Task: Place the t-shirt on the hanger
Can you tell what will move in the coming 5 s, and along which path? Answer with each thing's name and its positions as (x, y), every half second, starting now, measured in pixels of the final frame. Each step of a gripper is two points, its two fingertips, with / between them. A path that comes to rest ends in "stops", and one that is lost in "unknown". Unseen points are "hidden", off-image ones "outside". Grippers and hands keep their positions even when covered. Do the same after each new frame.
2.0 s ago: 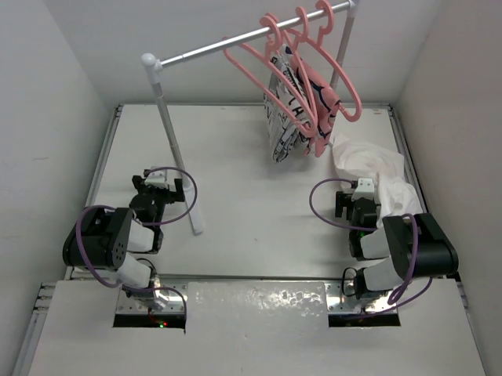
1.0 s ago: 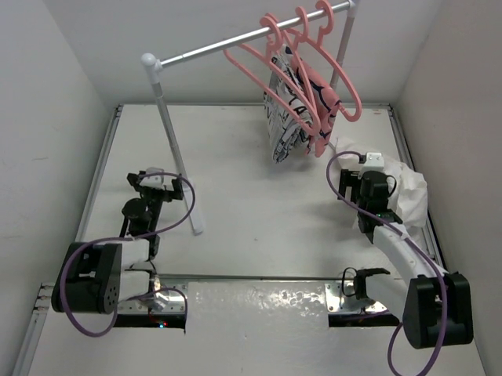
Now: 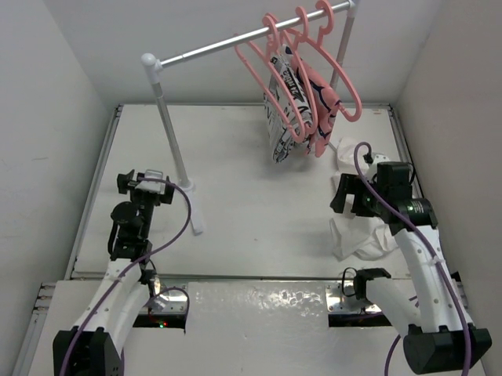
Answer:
white t-shirt: (366, 204) (366, 204) (351, 210) (315, 240) (297, 242) (279, 243) (261, 245) (253, 245) (252, 245) (251, 243) (272, 234)
robot's left gripper: (134, 169)/(166, 176) (116, 170)/(150, 173) (123, 165)/(157, 170) (165, 159)/(191, 180) (179, 162)/(199, 188) (184, 159)/(203, 185) (183, 156)/(202, 183) (183, 172)/(194, 194) (222, 244)/(209, 270) (210, 258)/(209, 260) (226, 181)/(227, 182)
robot's right gripper: (333, 204)/(361, 207) (355, 205)/(371, 207) (342, 203)/(343, 203) (326, 199)/(327, 198) (324, 180)/(324, 180) (278, 192)/(278, 191) (232, 190)/(234, 182) (245, 217)/(249, 209) (285, 259)/(299, 246) (300, 257)/(303, 255) (297, 258)/(298, 257)

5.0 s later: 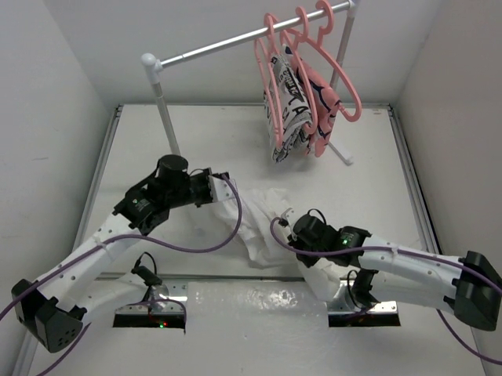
white t-shirt: (273, 235) (260, 222) (257, 222) (256, 224) (256, 225) (257, 222) (259, 219) (251, 214) (232, 208) (240, 235) (246, 256)
robot's left gripper: (225, 184)/(225, 185) (236, 154)/(236, 156) (240, 155)/(241, 156) (238, 160)/(239, 161) (223, 142)/(241, 160) (197, 129)/(224, 153) (214, 187)/(229, 205) (231, 210)/(232, 213) (198, 157)/(199, 158) (221, 182)/(222, 183) (226, 219)/(227, 220)
robot's right gripper: (298, 257)/(298, 257) (283, 248)/(292, 238) (244, 226)/(264, 198) (232, 197)/(249, 182) (231, 193)/(231, 192) (248, 173)/(249, 172) (249, 164)/(250, 164) (254, 164)/(254, 164) (259, 198)/(259, 197) (291, 223)/(297, 218) (266, 244)/(279, 233)

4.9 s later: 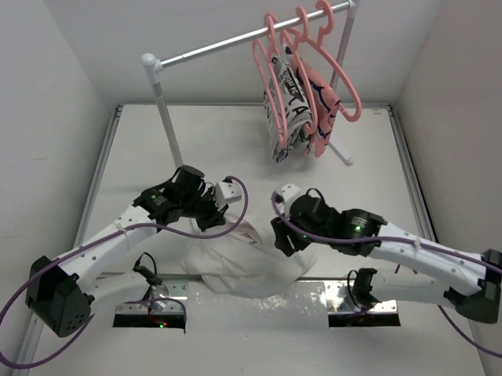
pink plastic hanger: (271, 81) (269, 81) (271, 81) (270, 81) (270, 81) (271, 81) (269, 80) (261, 79) (266, 74) (271, 113) (284, 170)
robot's left gripper: (225, 222)/(225, 223) (223, 218)/(224, 219) (223, 212)/(223, 213) (225, 209)/(226, 210) (225, 207)/(226, 209) (224, 207)/(225, 208) (224, 207)/(225, 208) (223, 206)/(224, 207) (223, 205)/(224, 207) (223, 204)/(224, 205) (225, 195)/(226, 195)
robot's right gripper: (276, 243)/(289, 233) (251, 234)/(265, 221) (270, 227)/(276, 223) (269, 222)/(288, 196) (266, 108)/(299, 86) (276, 78)/(297, 69) (263, 91)/(281, 84) (267, 98)/(269, 97) (278, 95)/(279, 95) (280, 122)/(281, 122) (310, 191)/(311, 190)

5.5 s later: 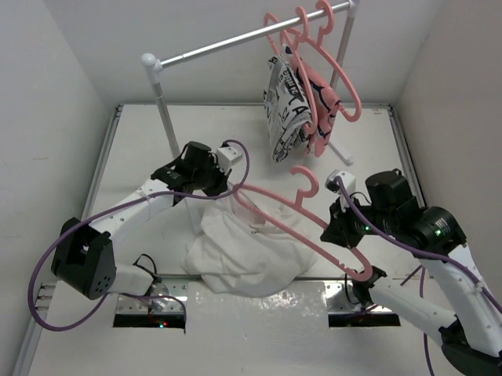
white t-shirt: (248, 247) (246, 245) (242, 242) (242, 238) (240, 243) stops
pink plastic hanger: (301, 223) (292, 228) (280, 226) (267, 221) (264, 232) (261, 231) (259, 230) (254, 225) (244, 217) (237, 205) (235, 198)
robot's left gripper: (225, 187)/(226, 188) (227, 191)/(228, 192) (237, 181)/(238, 182) (265, 191)/(265, 193) (253, 184)/(256, 208) (226, 189)/(219, 221) (226, 203)/(220, 233) (236, 219)/(235, 222) (236, 218)/(235, 220) (229, 206)/(230, 208) (233, 204)/(234, 205)
robot's right gripper: (321, 236)/(322, 235) (310, 234)/(310, 233) (302, 237)/(302, 237) (288, 229)/(289, 228) (287, 243)/(287, 242) (283, 242)/(283, 241) (281, 239)/(281, 239) (276, 236)/(277, 235) (268, 225)/(268, 224) (274, 191)/(296, 177) (255, 219)/(270, 215)

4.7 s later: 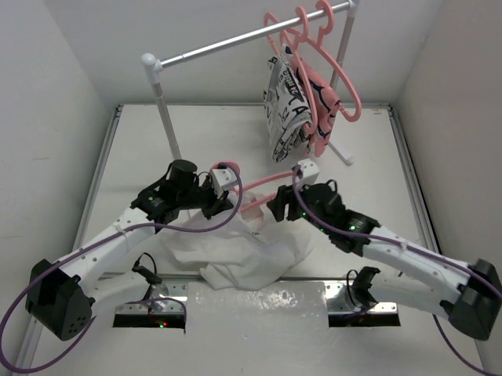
white t-shirt: (238, 243) (236, 243) (235, 244) (235, 244) (235, 245) (238, 246) (241, 247) (249, 248) (257, 248) (260, 238) (263, 227)
pink plastic hanger: (235, 199) (236, 198) (238, 200) (232, 207) (236, 211) (244, 216) (252, 220) (269, 224) (286, 229) (279, 211) (273, 194)
robot's left gripper: (232, 203)/(232, 205) (234, 203)/(235, 205) (234, 208)/(235, 209) (224, 212)/(224, 214) (219, 211)/(220, 213) (231, 216)/(231, 218) (238, 223)/(237, 225) (242, 222)/(241, 224) (233, 198)/(232, 212) (239, 174)/(241, 199) (269, 214)/(261, 236)
robot's right gripper: (268, 203)/(283, 197) (257, 215)/(270, 212) (292, 210)/(292, 210) (309, 200)/(310, 200) (289, 198)/(289, 198) (263, 215)/(273, 200) (256, 231)/(260, 211) (260, 226)/(261, 225) (289, 232)/(290, 231) (289, 211)/(290, 210) (274, 198)/(275, 197)

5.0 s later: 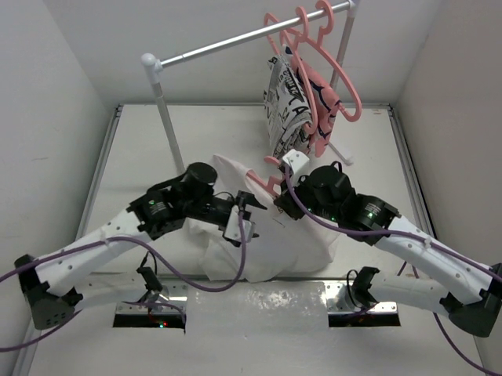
white t-shirt: (263, 227) (262, 222) (262, 221) (263, 218) (266, 210) (267, 197) (268, 186) (274, 185) (280, 185) (278, 187) (283, 190)
pink plastic hanger: (273, 194) (270, 190) (271, 189) (273, 185) (279, 174) (282, 163) (284, 156) (294, 155) (304, 155) (295, 159) (301, 159)
robot's left gripper: (267, 211)/(260, 234) (272, 207)/(266, 227) (274, 203)/(268, 224) (271, 222)/(270, 224) (262, 217)/(259, 221) (248, 183)/(259, 220) (224, 183)/(247, 199) (246, 202)/(247, 203) (218, 199)/(223, 202) (222, 187)/(242, 195) (234, 178)/(235, 178)
robot's right gripper: (276, 199)/(277, 198) (271, 197)/(272, 197) (271, 197)/(272, 197) (274, 195)/(274, 194) (278, 192)/(278, 191) (283, 162)/(284, 161) (282, 161)/(283, 161) (290, 163)/(291, 162) (305, 162)/(306, 161) (293, 164)/(294, 163) (296, 164)/(297, 163)

